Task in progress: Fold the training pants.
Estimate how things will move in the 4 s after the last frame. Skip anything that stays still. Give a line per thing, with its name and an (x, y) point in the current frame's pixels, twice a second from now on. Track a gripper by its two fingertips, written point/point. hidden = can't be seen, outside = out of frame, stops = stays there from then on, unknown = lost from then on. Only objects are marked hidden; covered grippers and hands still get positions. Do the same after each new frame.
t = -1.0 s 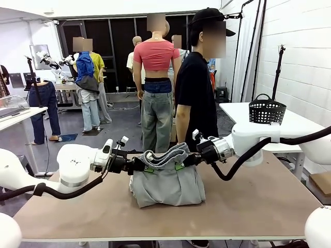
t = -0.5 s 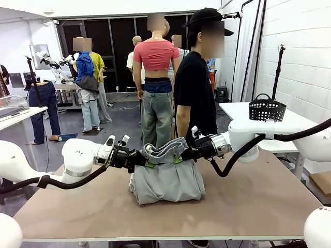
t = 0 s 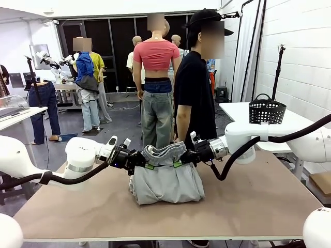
robot's left gripper: (154, 170)/(153, 171) (152, 170)/(152, 171) (153, 169)/(152, 170) (152, 171)/(152, 172) (150, 171)/(149, 174) (148, 168)/(143, 178) (138, 161)/(130, 174) (134, 156)/(125, 169) (134, 156)/(125, 169)
robot's right gripper: (175, 168)/(175, 167) (174, 168)/(173, 167) (173, 166)/(173, 166) (173, 168)/(172, 167) (177, 168)/(176, 165) (185, 168)/(180, 160) (195, 161)/(188, 153) (199, 155)/(191, 147) (200, 156)/(191, 148)

